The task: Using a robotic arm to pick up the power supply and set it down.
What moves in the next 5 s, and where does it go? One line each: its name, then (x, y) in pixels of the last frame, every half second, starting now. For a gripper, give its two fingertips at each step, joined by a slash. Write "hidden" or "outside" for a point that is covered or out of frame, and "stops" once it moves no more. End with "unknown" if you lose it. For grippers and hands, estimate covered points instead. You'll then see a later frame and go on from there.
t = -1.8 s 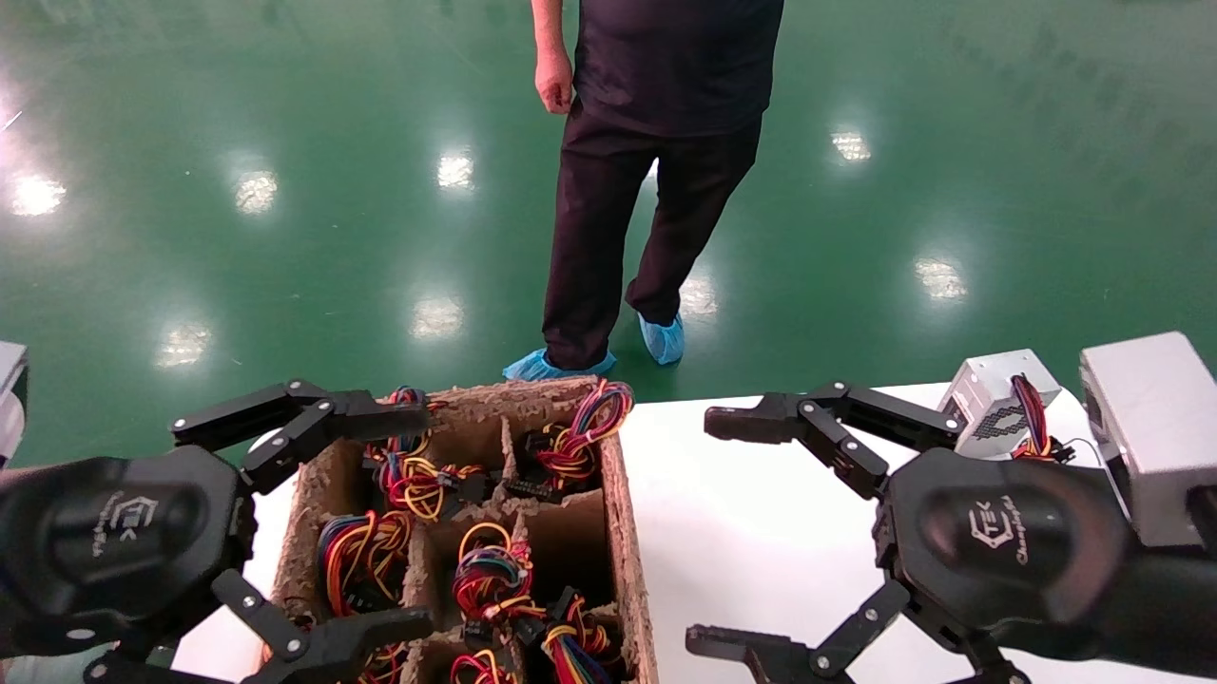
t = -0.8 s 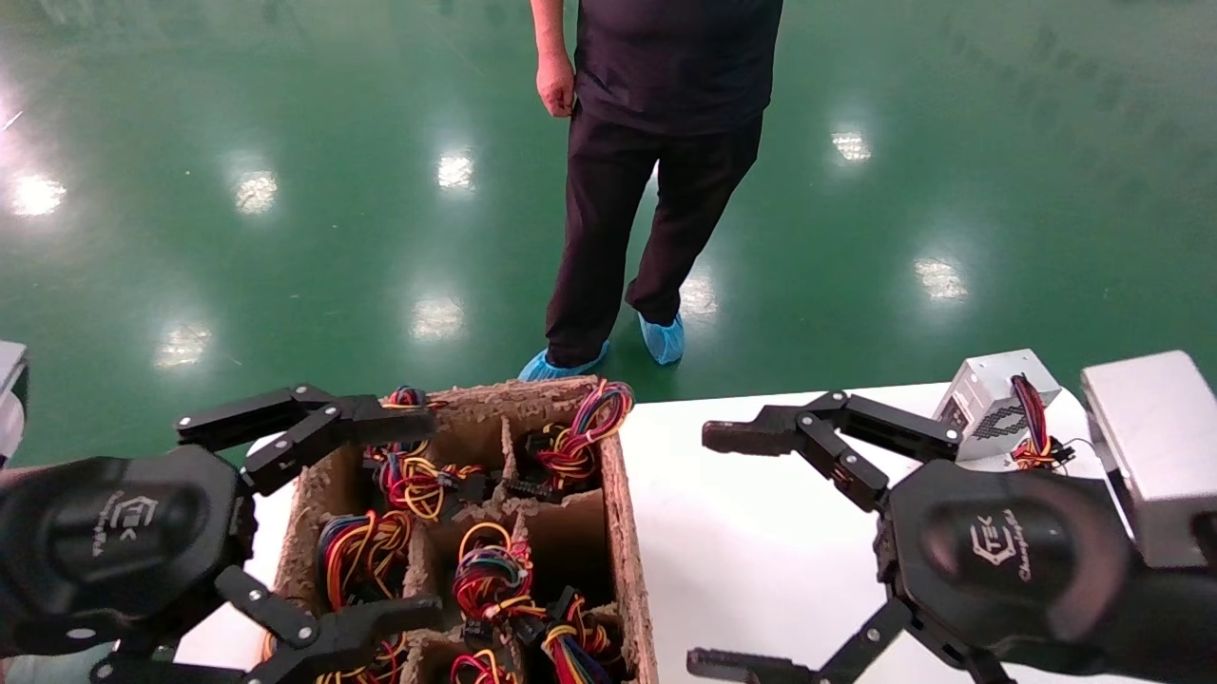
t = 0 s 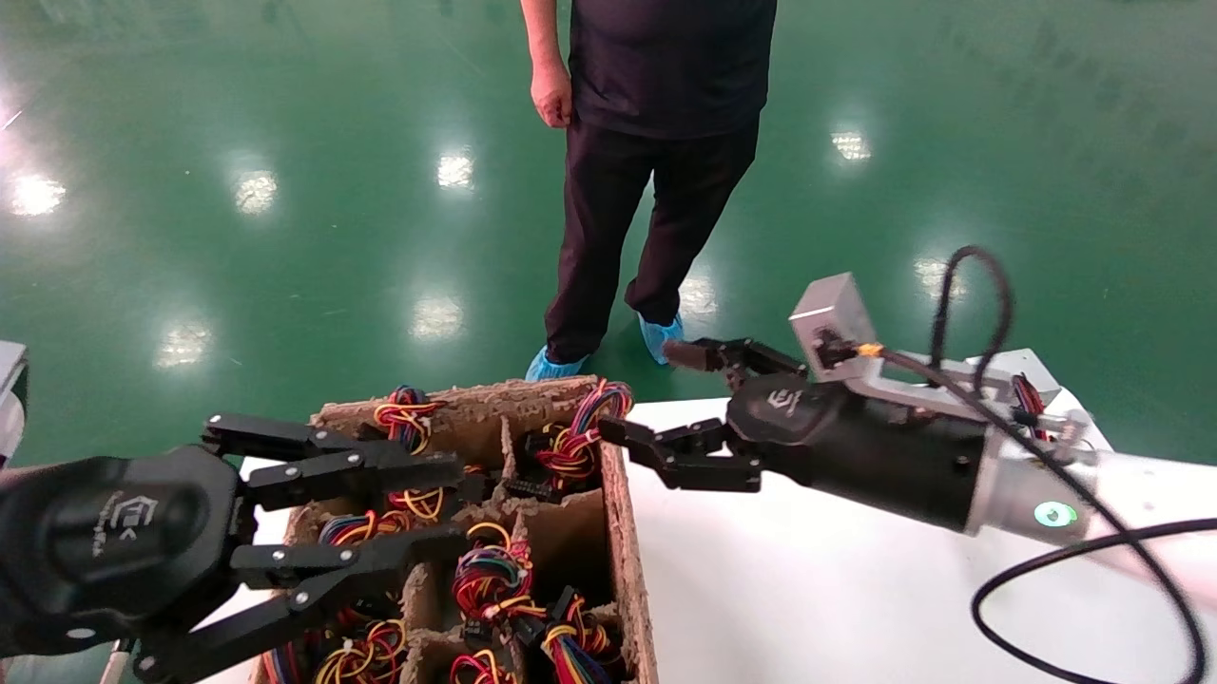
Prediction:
grey power supply with coloured cables: (561, 467) (561, 467) (561, 467) (561, 467) (554, 456) (547, 445) (558, 358) (645, 269) (783, 262) (858, 338) (910, 391)
robot's left gripper: (458, 558)/(457, 470) (464, 524)/(464, 499) stops
robot's right gripper: (607, 451)/(652, 384) (576, 456)/(621, 404) (568, 461)/(599, 425) (559, 456)/(571, 442) (552, 450)/(555, 446) (542, 396)/(545, 393) (562, 244)/(565, 241) (661, 75)/(665, 73) (827, 112)/(831, 112) (912, 219)/(915, 219) (944, 281)/(948, 281)

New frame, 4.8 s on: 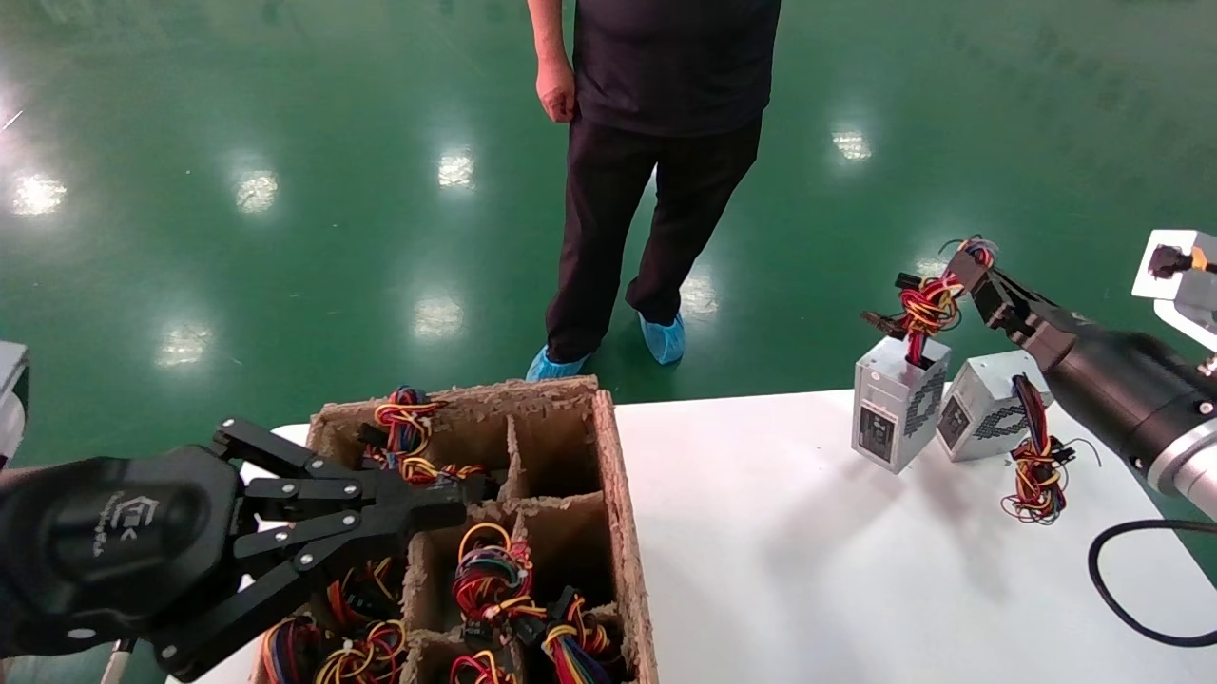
grey power supply with coloured cables: (903, 384) (920, 403) (937, 422) (945, 410) (955, 416) (953, 419) stops
robot's right gripper: (933, 261)/(937, 262) (958, 303)/(962, 304) (976, 318)/(980, 319) (991, 310)/(994, 312) (1001, 326)/(1005, 327) (1016, 332)/(1022, 335) (1010, 325)/(1033, 337) (989, 309)/(1037, 331) (952, 279)/(1014, 301) (864, 281)/(926, 288) (772, 312)/(829, 294)

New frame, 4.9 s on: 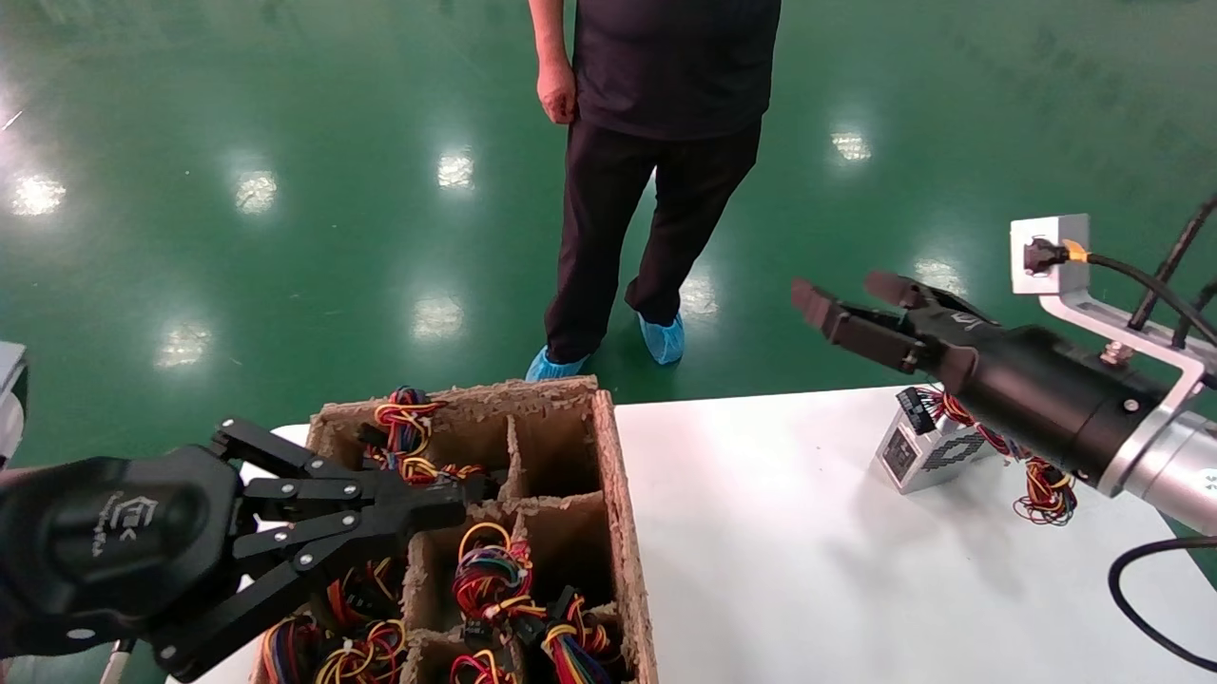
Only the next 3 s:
robot's left gripper: (465, 516)/(465, 506) (464, 523)/(464, 500) (458, 557)/(457, 470) (438, 601)/(440, 439) (425, 621)/(429, 427) stops
robot's right gripper: (789, 303)/(847, 291) (715, 370)/(765, 320) (687, 535)/(713, 411) outside/(709, 510) (708, 677)/(708, 493) (706, 666)/(708, 487) (705, 664)/(708, 486)

